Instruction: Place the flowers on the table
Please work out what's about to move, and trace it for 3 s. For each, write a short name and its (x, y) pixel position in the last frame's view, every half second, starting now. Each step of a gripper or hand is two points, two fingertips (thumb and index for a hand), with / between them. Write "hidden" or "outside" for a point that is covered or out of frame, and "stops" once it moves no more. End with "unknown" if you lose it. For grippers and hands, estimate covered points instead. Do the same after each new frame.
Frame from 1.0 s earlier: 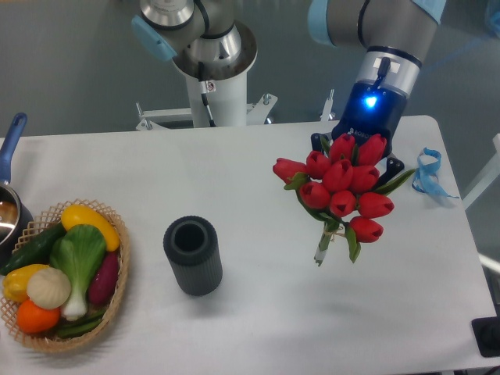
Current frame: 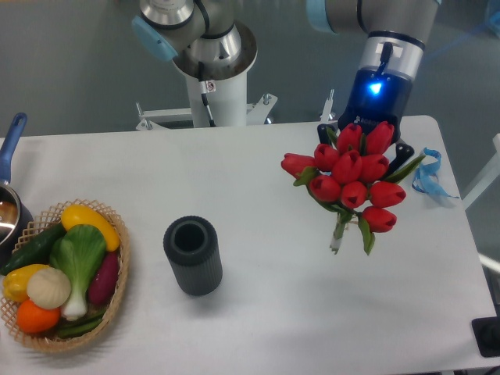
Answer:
red tulip bouquet: (354, 181) (368, 184) (346, 224) (333, 267) (327, 287) stops
dark ribbed cylindrical vase: (193, 255) (193, 255) (193, 255) (193, 255) (195, 251) (197, 244) (204, 235)
human hand: outside outside outside outside outside (171, 307)/(184, 274) (130, 342)/(136, 320)
gripper: (356, 204)/(337, 198) (384, 192)/(365, 189) (372, 205)/(357, 202) (351, 244)/(340, 237) (347, 272)/(332, 261) (387, 268)/(345, 248) (459, 198)/(406, 180)

